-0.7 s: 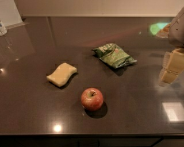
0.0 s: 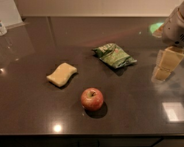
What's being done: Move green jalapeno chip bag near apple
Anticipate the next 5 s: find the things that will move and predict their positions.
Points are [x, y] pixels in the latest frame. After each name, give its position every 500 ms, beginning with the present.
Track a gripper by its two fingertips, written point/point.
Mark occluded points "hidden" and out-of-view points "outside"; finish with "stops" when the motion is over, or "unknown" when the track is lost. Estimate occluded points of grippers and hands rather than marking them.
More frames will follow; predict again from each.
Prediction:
green jalapeno chip bag: [114, 56] [114, 56] [114, 56] [114, 56] [114, 56] [114, 56] [113, 54] [113, 53] [112, 56] [110, 62] [106, 69]
robot gripper: [157, 81]/[154, 35] [144, 76]/[146, 39] [131, 70]/[139, 42] [120, 66]/[132, 45] [115, 66]/[127, 47] [113, 67]/[124, 49] [114, 65]/[122, 53] [119, 63]/[123, 56] [122, 63]/[124, 58] [123, 66]/[124, 62] [120, 73]/[122, 69]

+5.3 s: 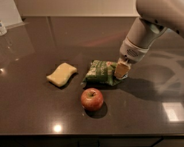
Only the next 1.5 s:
green jalapeno chip bag: [103, 73] [101, 75] [101, 76] [100, 78]
robot gripper: [118, 78]/[120, 73] [116, 79]/[117, 75] [115, 80]/[117, 75] [112, 87]/[119, 67]

